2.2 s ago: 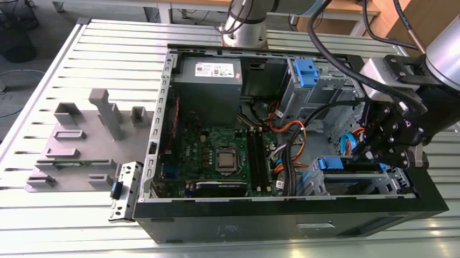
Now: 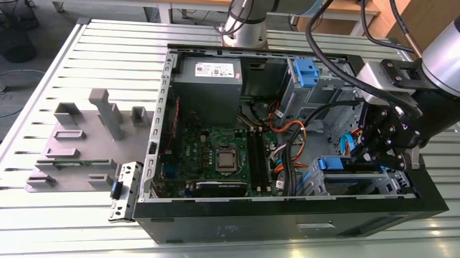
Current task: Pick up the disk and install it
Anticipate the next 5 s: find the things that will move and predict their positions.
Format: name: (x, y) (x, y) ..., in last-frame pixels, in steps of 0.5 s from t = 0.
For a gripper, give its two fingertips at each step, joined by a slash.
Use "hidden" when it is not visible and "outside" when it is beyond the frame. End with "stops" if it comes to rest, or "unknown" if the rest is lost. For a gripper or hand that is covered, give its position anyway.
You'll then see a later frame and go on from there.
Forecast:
gripper: (356, 156)/(358, 159) (356, 156)/(358, 159) (356, 154)/(358, 161) (357, 153)/(360, 160) (360, 150)/(363, 157) (361, 149)/(364, 156) (362, 149)/(365, 156) stops

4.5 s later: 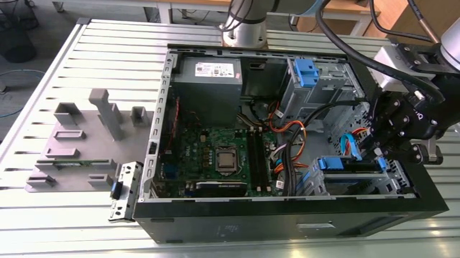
gripper: (364, 147)/(367, 155) (364, 147)/(367, 154) (364, 146)/(367, 153) (363, 143)/(365, 150) (361, 140)/(364, 147) (359, 135)/(361, 142) (356, 131)/(359, 138) (355, 127)/(357, 134) (355, 127)/(357, 134) stops

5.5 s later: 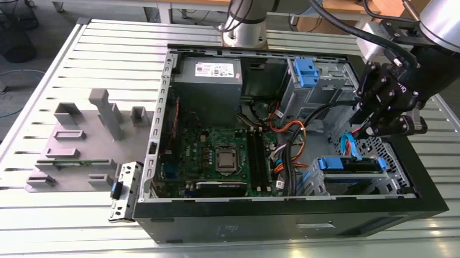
gripper: (355, 123)/(360, 136) (358, 123)/(363, 136) (363, 123)/(368, 136) (367, 123)/(373, 136) (370, 124)/(376, 137) (370, 125)/(376, 138) (371, 126)/(377, 139) (371, 127)/(377, 140) (371, 127)/(376, 139) (373, 131)/(374, 135) (373, 132)/(374, 135)

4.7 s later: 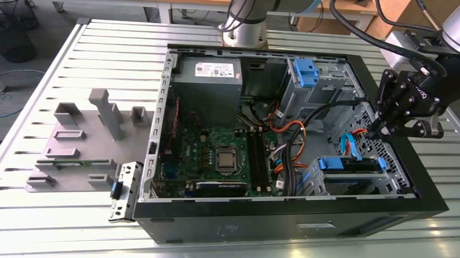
multicolored SATA power cable: (357, 137) (357, 137) (357, 137) (356, 137) (356, 138) (356, 140) (357, 141) (357, 143) (358, 145) (359, 147) (360, 149)
gripper: (373, 132)/(374, 135) (373, 132)/(374, 135) (371, 132)/(372, 135) (370, 133)/(371, 136) (370, 135)/(371, 139) (370, 139)/(371, 142) (370, 142)/(371, 145) (371, 145)/(373, 148) (372, 148)/(374, 151) (373, 151)/(375, 154) (374, 153)/(376, 156)

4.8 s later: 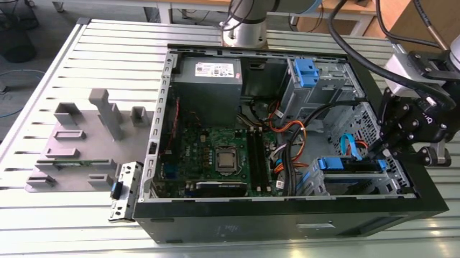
gripper: (374, 152)/(376, 156) (375, 154)/(377, 158) (376, 156)/(377, 160) (375, 157)/(377, 161) (375, 158)/(376, 161) (375, 157)/(376, 161) (373, 154)/(378, 165) stops

